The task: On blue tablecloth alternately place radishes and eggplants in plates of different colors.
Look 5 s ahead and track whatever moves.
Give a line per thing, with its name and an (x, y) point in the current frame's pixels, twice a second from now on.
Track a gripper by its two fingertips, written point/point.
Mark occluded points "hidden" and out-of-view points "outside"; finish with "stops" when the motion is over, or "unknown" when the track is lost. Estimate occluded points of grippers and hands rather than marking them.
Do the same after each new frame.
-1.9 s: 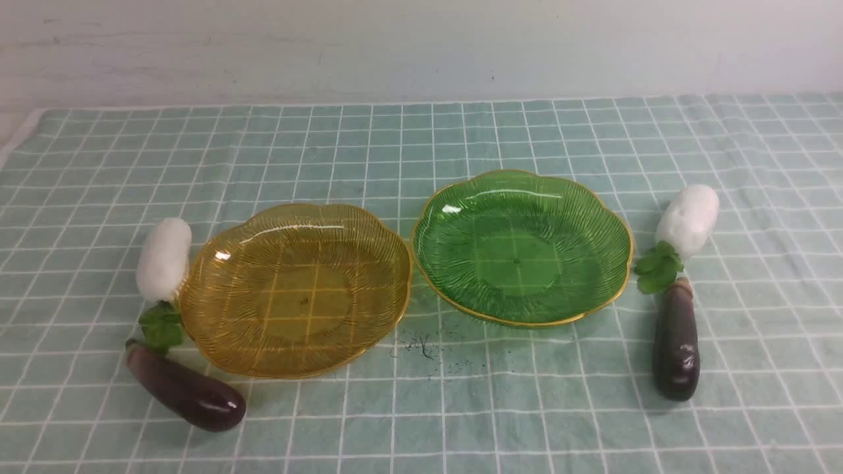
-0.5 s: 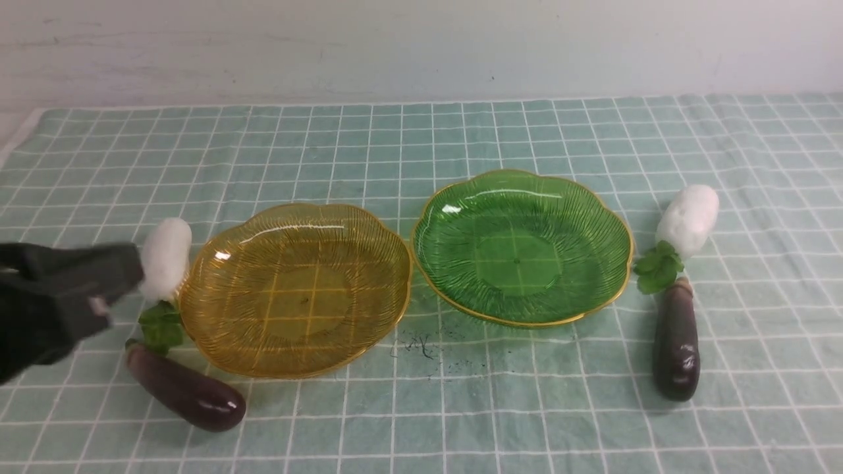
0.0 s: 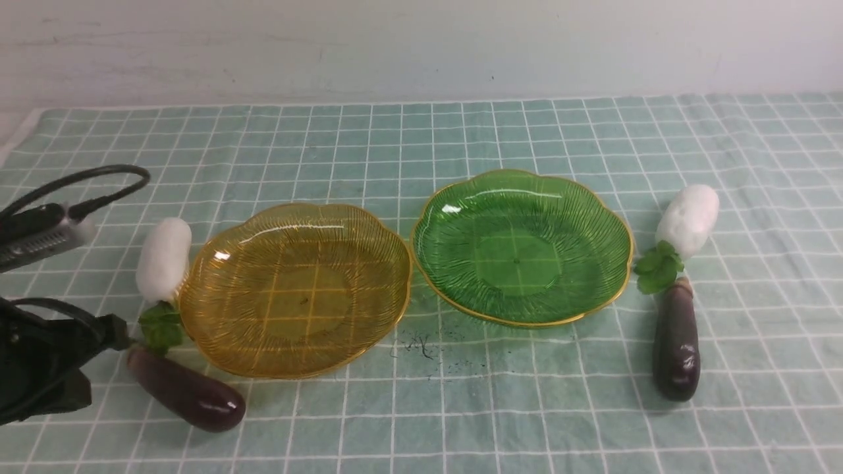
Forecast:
thick purple eggplant: (188, 388) (188, 388) (188, 388) (156, 364) (179, 313) (260, 278) (274, 296) (274, 296) (274, 296) (274, 296) (255, 291)
slim dark purple eggplant: (677, 341) (677, 341) (677, 341) (677, 341) (677, 341) (677, 341) (692, 332) (698, 307) (487, 273) (337, 279) (312, 295)
robot's left gripper: (84, 396)/(85, 396) (117, 366)/(127, 359) (131, 389)/(179, 345) (132, 410)/(158, 392) (197, 203)/(225, 200) (261, 240)/(288, 242) (255, 212)/(294, 214) (197, 114)/(197, 114) (168, 242)/(168, 242) (143, 242)/(143, 242) (51, 192)/(51, 192)
robot's right gripper: outside outside outside outside (826, 290)/(827, 290) (742, 274)/(752, 275) (655, 339)/(713, 347) (698, 300)/(735, 304) (410, 230)/(440, 228) (332, 278)/(371, 278) (399, 132)/(431, 127)

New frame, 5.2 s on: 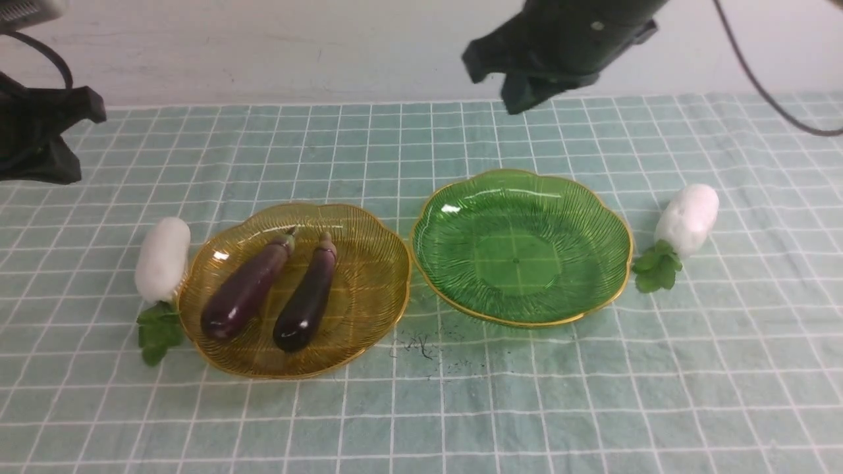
white radish with green leaves: (162, 280) (162, 280) (150, 273) (272, 263) (428, 253) (498, 258) stops
white radish with green leaves: (680, 233) (680, 233) (680, 233) (680, 233) (680, 233) (680, 233) (680, 233) (680, 233) (656, 237) (611, 234) (557, 252)
robot's left gripper: (77, 170)/(80, 169) (123, 229)/(182, 217) (146, 258)/(184, 249) (286, 39)/(326, 27) (496, 187)/(535, 190) (473, 199)/(526, 201) (397, 84)/(397, 84) (278, 158)/(278, 158) (181, 240)/(181, 240) (164, 288)/(164, 288) (153, 286)/(153, 286)
robot's right gripper: (544, 109)/(546, 109) (682, 152)/(682, 152) (687, 150)/(687, 150) outside outside (812, 165)/(822, 167) (710, 140)/(768, 158) (664, 203)/(714, 226) (681, 159)/(721, 176) (582, 195)/(622, 205) (589, 194)/(642, 203)

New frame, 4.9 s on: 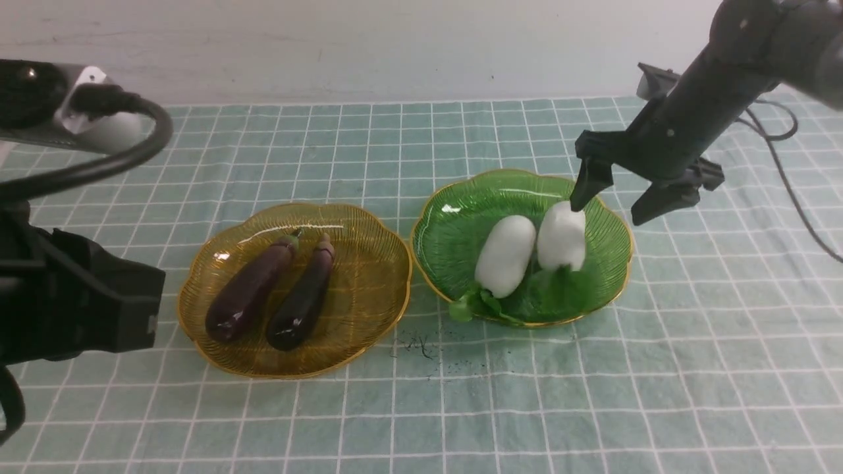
robot's left gripper: (155, 287)/(155, 287) (153, 285)/(153, 285) (156, 271)/(156, 271) (126, 296)/(126, 296) (66, 332)/(66, 332) (50, 343)/(50, 343) outside outside outside stops
robot's right gripper: (576, 209)/(628, 221) (764, 135)/(773, 135) outside outside outside stops

